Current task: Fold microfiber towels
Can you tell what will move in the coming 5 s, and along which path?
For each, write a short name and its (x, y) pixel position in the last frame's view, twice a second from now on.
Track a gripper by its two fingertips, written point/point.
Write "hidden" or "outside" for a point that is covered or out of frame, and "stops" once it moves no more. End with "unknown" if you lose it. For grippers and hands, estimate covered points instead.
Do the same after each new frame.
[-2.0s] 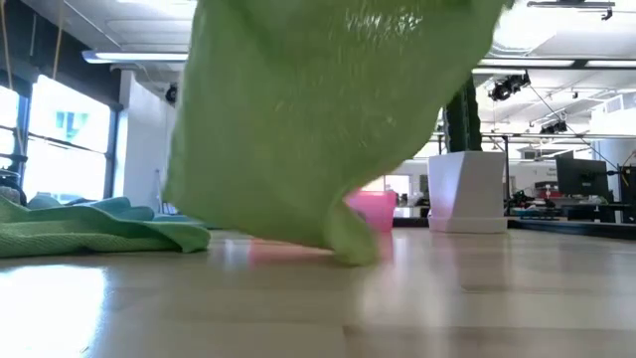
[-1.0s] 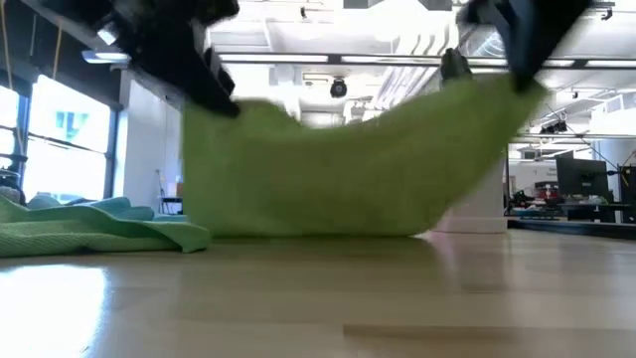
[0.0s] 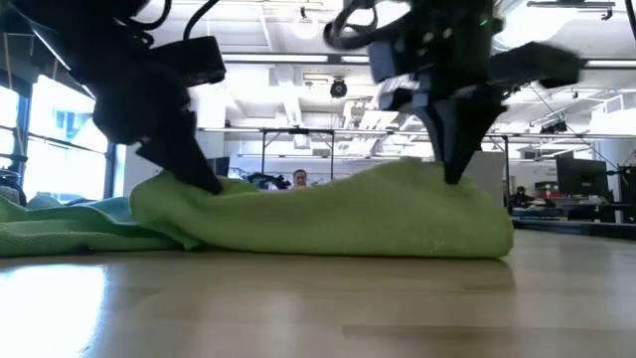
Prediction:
light lime green towel: (331, 218) (323, 220) (315, 221) (313, 227) (313, 233) (312, 236) (310, 236) (308, 236) (335, 237) (381, 239) (399, 240)
robot's left gripper: (218, 188)/(218, 188) (235, 186)/(235, 186) (238, 190)/(238, 191) (238, 194)/(239, 194) (221, 205)/(224, 216) (197, 216)/(198, 230) (211, 193)/(208, 206) (240, 193)/(226, 202) (244, 220)/(231, 226) (314, 227)/(315, 226) (335, 204)/(336, 208)
robot's right gripper: (447, 184)/(447, 184) (423, 191)/(423, 191) (417, 192)/(417, 192) (426, 193)/(420, 192) (411, 189)/(407, 188) (398, 180)/(400, 176) (444, 202)/(454, 205) (372, 187)/(389, 201) (388, 233)/(407, 238) (475, 233)/(486, 226) (473, 216)/(488, 214)

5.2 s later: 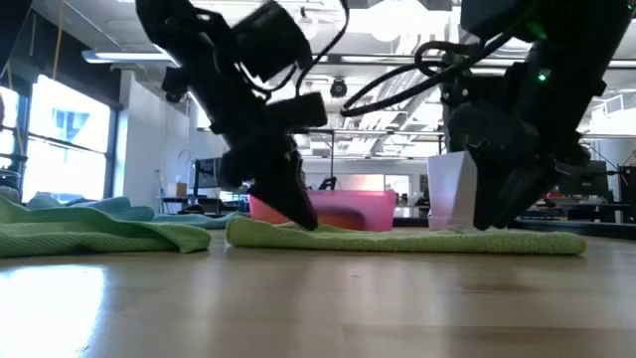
robot's left gripper: (313, 220)/(313, 226) (286, 233)/(284, 241) (264, 231)/(257, 239) (270, 224)/(260, 231) (268, 227)/(257, 233) (267, 245)/(258, 253) (264, 247)/(254, 254) (262, 248)/(252, 255) (264, 248)/(255, 255) (271, 241)/(265, 248) (229, 233)/(224, 245)
robot's right gripper: (477, 228)/(494, 227) (501, 250)/(516, 247) (507, 251)/(522, 248) (506, 251)/(521, 248) (508, 191)/(527, 189) (554, 217)/(575, 214) (510, 221)/(531, 230) (514, 235)/(542, 244) (506, 249)/(524, 254) (516, 252)/(517, 252) (528, 253)/(528, 253)

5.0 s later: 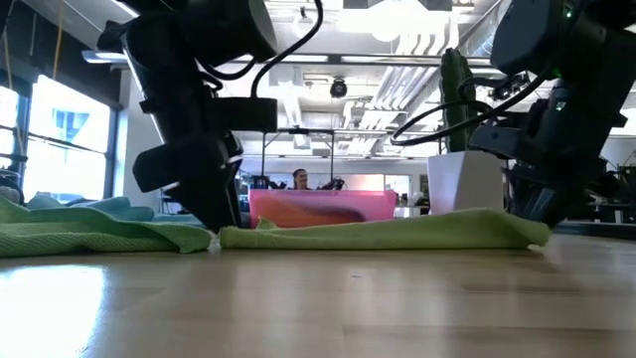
light lime green towel: (392, 234) (432, 239) (452, 241) (478, 231) (478, 227) (437, 232) (410, 233) (403, 234) stops
darker green ribbed towel: (79, 232) (79, 232) (79, 232) (79, 232) (79, 232) (79, 232) (79, 232) (73, 233) (62, 234) (52, 236) (42, 238)
robot's left gripper: (229, 233)/(224, 245) (264, 218)/(258, 225) (257, 202)/(249, 217) (232, 210)/(226, 224) (232, 210)/(227, 224) (200, 211)/(185, 228) (199, 210)/(186, 225) (191, 210)/(175, 225) (184, 215)/(167, 230) (122, 236)/(87, 248) (93, 236)/(52, 249)
robot's right gripper: (528, 253)/(528, 253) (548, 238)/(548, 238) (570, 241)/(570, 241) (566, 176)/(566, 176) (466, 185)/(466, 185) (378, 201)/(379, 201) (340, 203)/(344, 204) (333, 197)/(354, 203) (352, 187)/(360, 185) (358, 212)/(364, 206) (393, 225)/(392, 215)

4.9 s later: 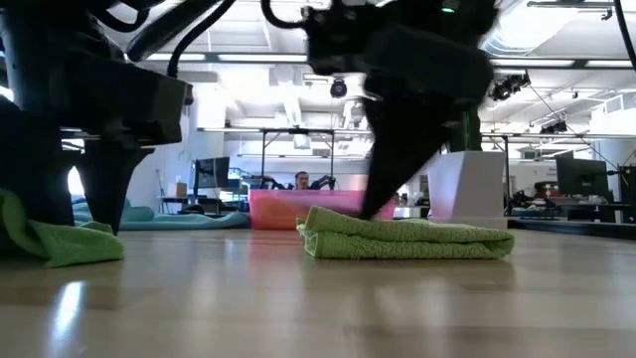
light lime green towel: (402, 238) (402, 238) (400, 240) (398, 235) (362, 194) (358, 159) (369, 149) (359, 163) (343, 181) (327, 199) (324, 203)
darker green ribbed towel: (43, 238) (39, 239) (39, 239) (28, 234) (18, 227) (26, 229) (34, 227) (37, 227) (38, 227) (39, 228) (50, 228)
robot's left gripper: (98, 236)/(57, 249) (93, 236)/(52, 249) (95, 235)/(54, 249) (76, 232)/(33, 246) (34, 224)/outside (60, 212)/(16, 228) (89, 198)/(52, 215) (93, 195)/(59, 212) (99, 195)/(66, 212) (98, 195)/(65, 213) (125, 177)/(93, 194)
robot's right gripper: (366, 217)/(368, 210) (341, 214)/(348, 207) (328, 273)/(339, 261) (338, 263)/(339, 262) (333, 140)/(333, 140) (350, 103)/(350, 103) (366, 115)/(366, 115) (348, 150)/(348, 150) (309, 181)/(309, 181) (288, 176)/(297, 175) (279, 96)/(291, 102)

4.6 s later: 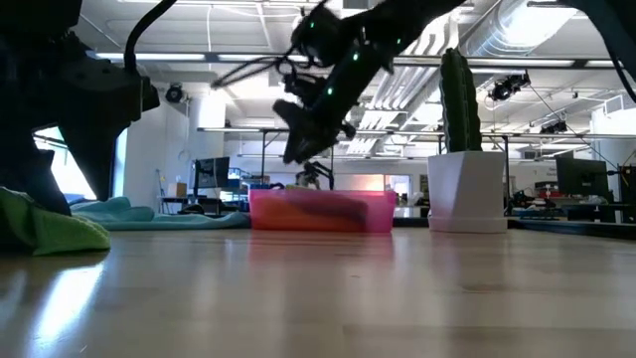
darker green ribbed towel: (40, 228) (52, 228) (65, 229) (85, 228) (114, 210) (167, 165) (189, 160) (174, 159) (181, 164) (215, 168) (282, 144)
robot's left gripper: (99, 195)/(66, 213) (125, 174)/(91, 190) (95, 177)/(53, 187) (133, 218)/(112, 228) (187, 152)/(186, 152) (238, 12)/(238, 11) outside outside outside outside outside
robot's right gripper: (286, 163)/(297, 163) (284, 94)/(296, 101) (357, 84)/(366, 94) (354, 59)/(366, 73) (347, 52)/(360, 66) outside/(392, 8) outside outside outside outside outside

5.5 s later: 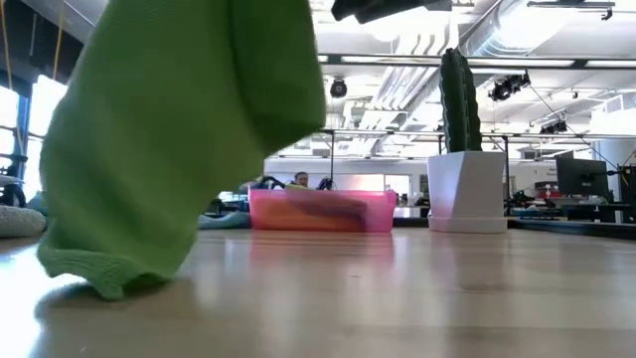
darker green ribbed towel: (175, 119) (238, 164) (290, 159) (300, 169) (313, 175) (281, 206) (288, 212) (302, 211) (317, 195) (314, 202) (313, 202)
robot's left gripper: outside outside outside outside outside (251, 31)/(251, 31) (328, 5)/(328, 5) (374, 48)/(374, 48) (373, 6)/(373, 6) (361, 64)/(361, 64) (345, 77)/(345, 77)
robot's right gripper: (337, 14)/(357, 19) outside outside outside outside (329, 23)/(347, 40) (416, 48)/(419, 55) outside/(398, 5) (390, 40)/(410, 59) (389, 105)/(418, 143) (421, 170)/(450, 184)

